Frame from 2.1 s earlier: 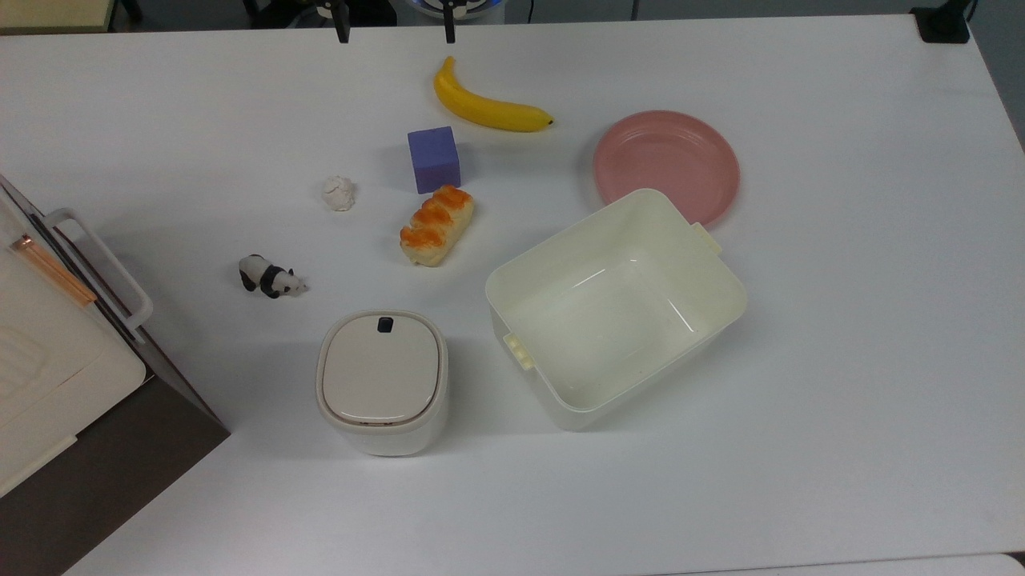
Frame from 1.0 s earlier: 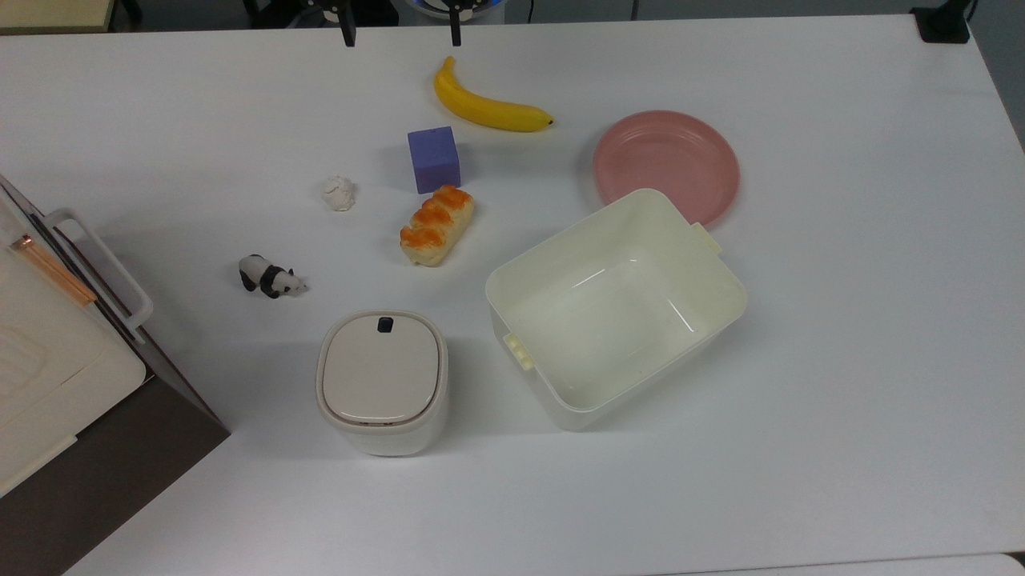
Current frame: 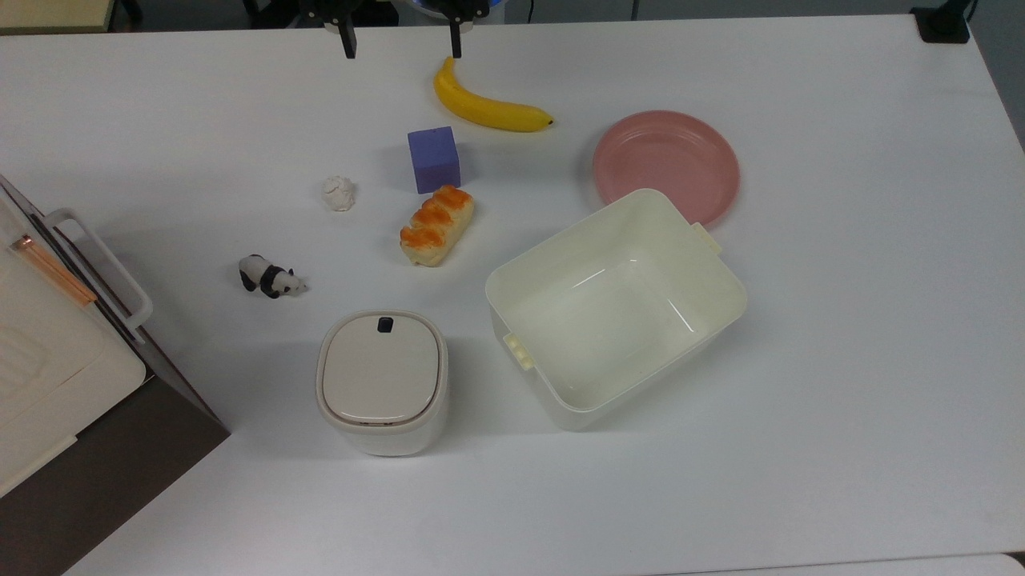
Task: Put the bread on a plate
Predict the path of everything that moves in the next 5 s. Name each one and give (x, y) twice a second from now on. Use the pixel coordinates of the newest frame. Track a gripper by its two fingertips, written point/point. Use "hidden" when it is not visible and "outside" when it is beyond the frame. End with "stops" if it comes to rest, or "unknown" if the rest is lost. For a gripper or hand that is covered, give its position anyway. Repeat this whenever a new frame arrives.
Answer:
golden bread loaf: (437, 226) (437, 226) (437, 226) (437, 226) (437, 226) (437, 226) (437, 226) (432, 229) (446, 211) (511, 170) (606, 129)
gripper: (356, 50)/(452, 49) (366, 77)/(458, 75) (385, 164)/(465, 162) (404, 198)/(477, 194) (411, 218)/(480, 215) (396, 215)/(464, 214) (397, 221)/(460, 220) (425, 225)/(440, 225) (425, 224)/(437, 224) (500, 159)/(514, 157) (600, 119)/(613, 115)

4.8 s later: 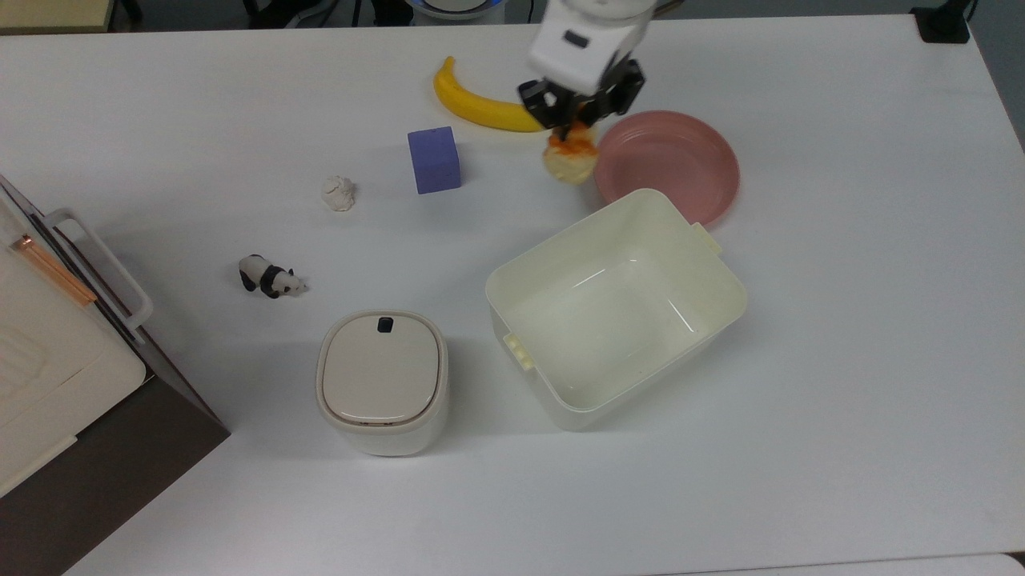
golden bread loaf: (572, 144) (653, 109) (711, 82) (712, 113) (704, 148) (653, 142) stops
gripper: (564, 136)/(578, 133) (644, 101)/(657, 96) (702, 79)/(716, 71) (709, 106)/(723, 98) (689, 137)/(704, 129) (679, 145)/(727, 118) (644, 125)/(706, 101) (510, 102)/(589, 91) (399, 92)/(488, 93) (386, 86)/(480, 88) (409, 95)/(502, 91)

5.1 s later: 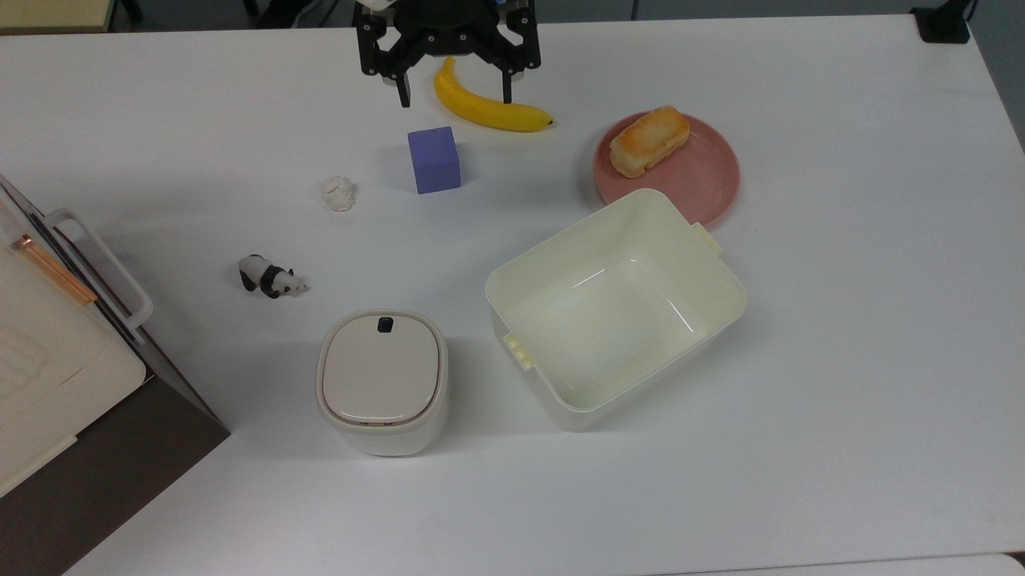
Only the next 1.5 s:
gripper: (410, 97)/(502, 93) (413, 102)/(505, 98) (363, 85)/(456, 86) (371, 87)/(463, 86)

